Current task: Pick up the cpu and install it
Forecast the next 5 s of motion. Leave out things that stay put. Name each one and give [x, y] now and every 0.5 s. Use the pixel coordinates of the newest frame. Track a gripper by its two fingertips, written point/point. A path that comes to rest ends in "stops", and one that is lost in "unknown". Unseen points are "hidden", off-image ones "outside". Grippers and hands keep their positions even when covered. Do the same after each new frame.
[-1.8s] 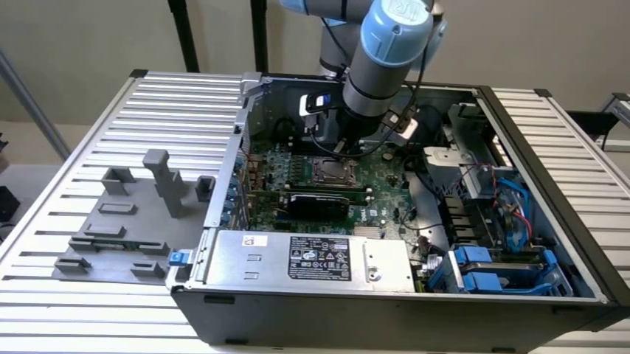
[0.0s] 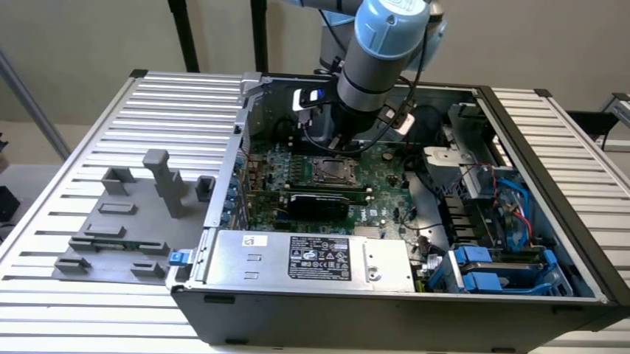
gripper: [337, 153]/[337, 153] [337, 153]/[337, 153] [337, 153]/[337, 153] [337, 153]/[337, 153] [336, 155]/[336, 154] [337, 157]/[337, 157] [338, 161]/[338, 161] [336, 165]/[337, 165] [332, 168]/[333, 168] [327, 170]/[327, 170] [319, 170]/[319, 170]

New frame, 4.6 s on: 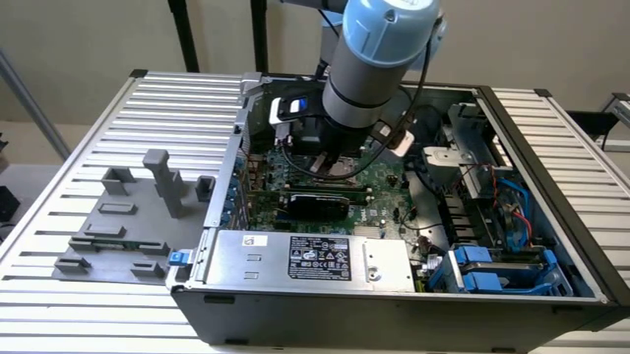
gripper: [325, 170]/[325, 170] [318, 170]/[318, 170] [315, 168]/[315, 168] [314, 171]/[314, 171] [313, 173]/[314, 173] [312, 177]/[312, 176] [310, 179]/[310, 179] stops

